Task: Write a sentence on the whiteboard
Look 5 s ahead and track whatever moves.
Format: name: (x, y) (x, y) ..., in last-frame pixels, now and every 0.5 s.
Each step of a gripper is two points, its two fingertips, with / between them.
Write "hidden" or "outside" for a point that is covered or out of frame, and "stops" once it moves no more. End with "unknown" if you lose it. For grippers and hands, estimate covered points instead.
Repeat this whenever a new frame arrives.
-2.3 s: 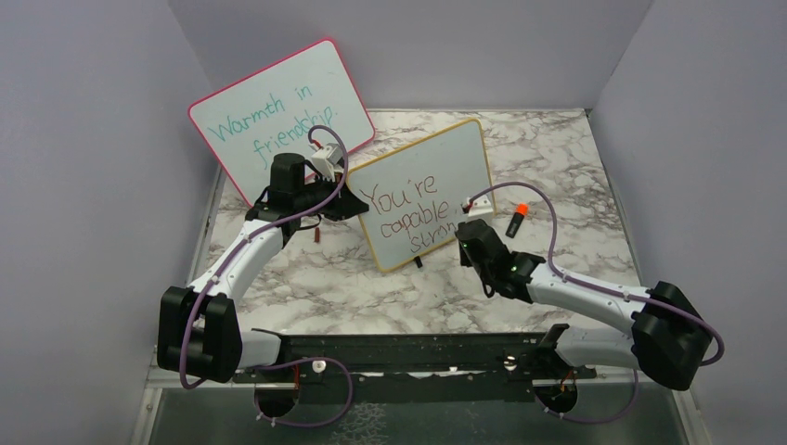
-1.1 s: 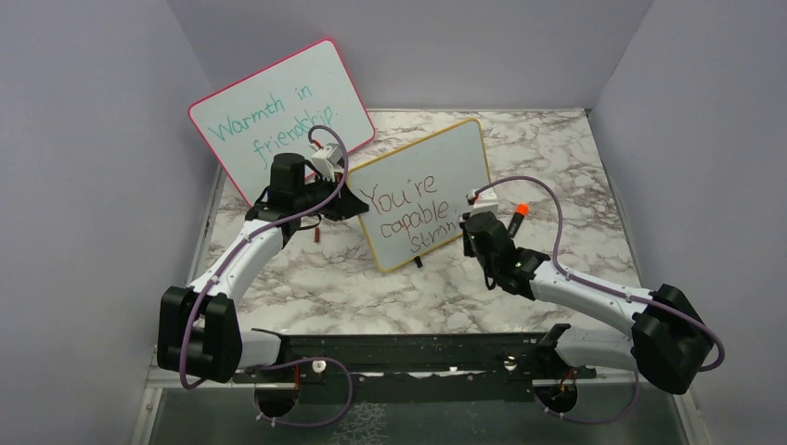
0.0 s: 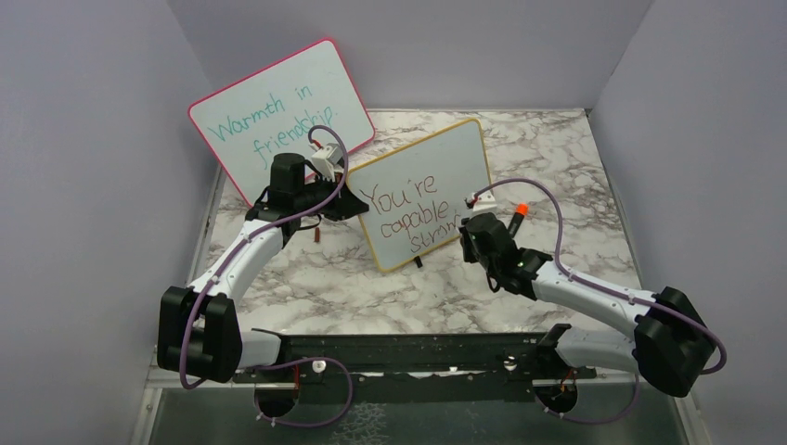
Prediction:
white marker pen: (467, 231) (467, 232) (467, 229) (467, 227) (467, 226) (467, 228) (466, 232) (466, 234) (471, 229) (474, 226) (482, 226)
robot's right gripper: (463, 239)/(466, 238) (466, 240)/(469, 239) (466, 234)/(469, 233) (465, 230)/(468, 229) (465, 229)/(468, 229) (465, 239)/(468, 238) (464, 243)/(467, 242) (460, 244)/(463, 243) (470, 235)/(473, 235) (470, 233)/(473, 232) (477, 228)/(480, 228)

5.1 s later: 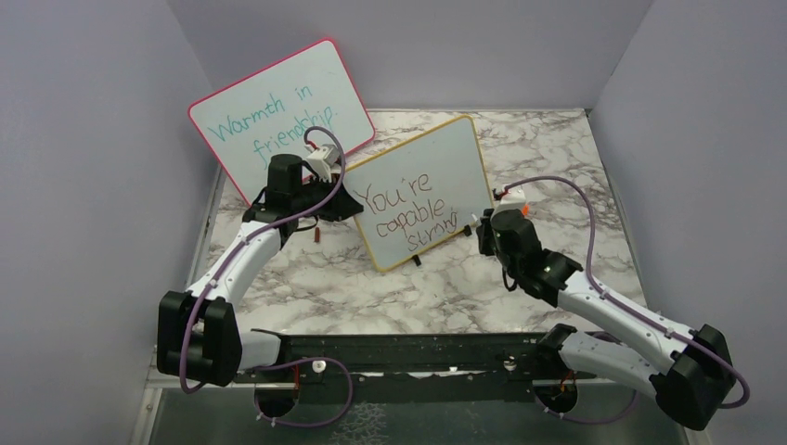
white marker pen: (484, 226) (493, 227) (503, 226) (508, 224) (508, 222) (506, 222) (505, 222) (494, 226) (468, 232) (444, 234) (432, 236)
robot's left gripper: (357, 205)/(360, 206) (335, 197)/(354, 201) (307, 195)/(340, 196) (292, 226)/(320, 219) (303, 231)/(316, 228) (309, 236)/(319, 234) (315, 234)/(317, 234) (314, 229)/(317, 229) (325, 212)/(327, 213) (348, 217)/(350, 220) (366, 223)/(367, 226)
robot's right gripper: (481, 227)/(484, 227) (489, 227)/(493, 227) (500, 221)/(504, 220) (504, 221)/(508, 220) (504, 221)/(508, 221) (502, 222)/(506, 222) (502, 222)/(506, 222) (495, 224)/(498, 223) (465, 234)/(468, 232) (443, 237)/(445, 234) (428, 238)/(429, 235)

